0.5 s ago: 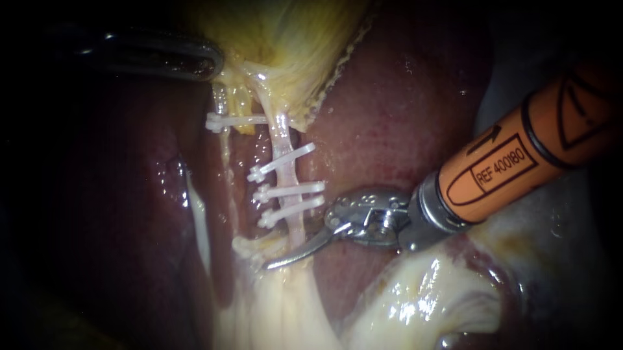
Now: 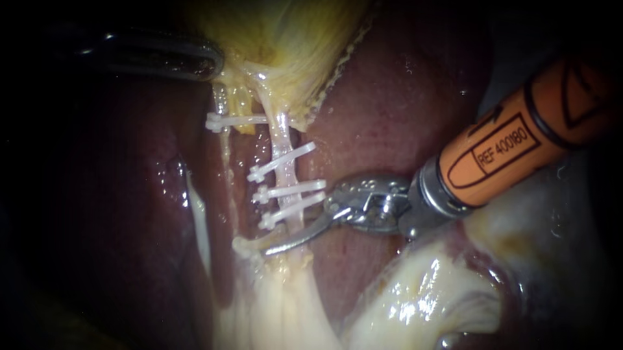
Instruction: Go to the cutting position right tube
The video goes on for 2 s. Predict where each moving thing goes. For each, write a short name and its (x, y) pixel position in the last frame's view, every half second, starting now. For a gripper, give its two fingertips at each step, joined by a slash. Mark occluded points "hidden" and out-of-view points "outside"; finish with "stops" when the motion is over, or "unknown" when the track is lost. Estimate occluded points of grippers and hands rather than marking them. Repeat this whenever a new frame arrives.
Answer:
pale pink tube: (287, 182) (284, 182) (285, 182) (289, 181) (271, 185)
white plastic clip: (281, 162) (278, 162) (281, 162) (286, 162) (264, 169)
white plastic clip: (288, 191) (283, 187) (286, 187) (291, 190) (269, 197)
white plastic clip: (291, 210) (286, 211) (288, 210) (292, 208) (274, 219)
right gripper: (263, 253)/(263, 244) (267, 204)/(268, 192) (268, 199)/(269, 183) (271, 192)/(268, 168) (232, 219)/(223, 179)

